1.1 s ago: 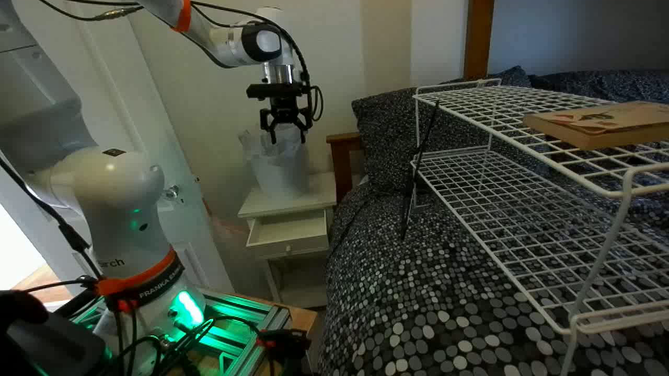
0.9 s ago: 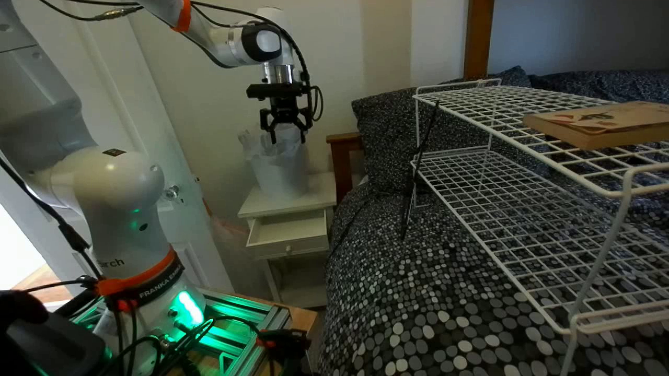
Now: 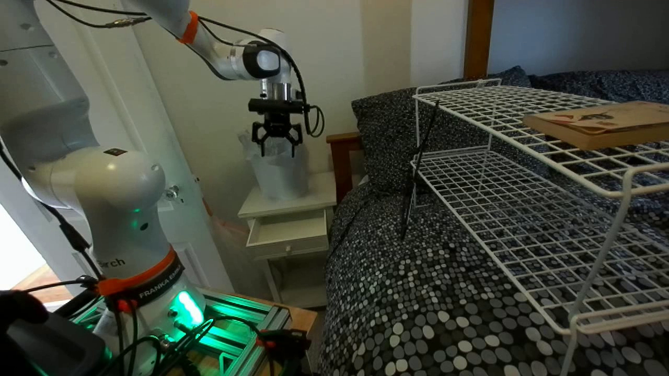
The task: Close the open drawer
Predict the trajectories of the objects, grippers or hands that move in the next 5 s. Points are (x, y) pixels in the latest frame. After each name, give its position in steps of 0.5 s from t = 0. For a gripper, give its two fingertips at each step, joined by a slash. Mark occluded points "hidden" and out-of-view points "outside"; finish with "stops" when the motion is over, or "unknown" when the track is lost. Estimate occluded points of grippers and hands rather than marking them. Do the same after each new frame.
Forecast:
gripper: (293, 157)/(266, 156) (286, 200)/(260, 201) (290, 231)/(264, 232) (291, 230)/(266, 231) (302, 236)/(278, 239) (301, 251)/(278, 253) (300, 249)/(278, 253) (300, 250)/(278, 253) (299, 236)/(278, 239) (301, 225)/(280, 228) (304, 224)/(284, 227)

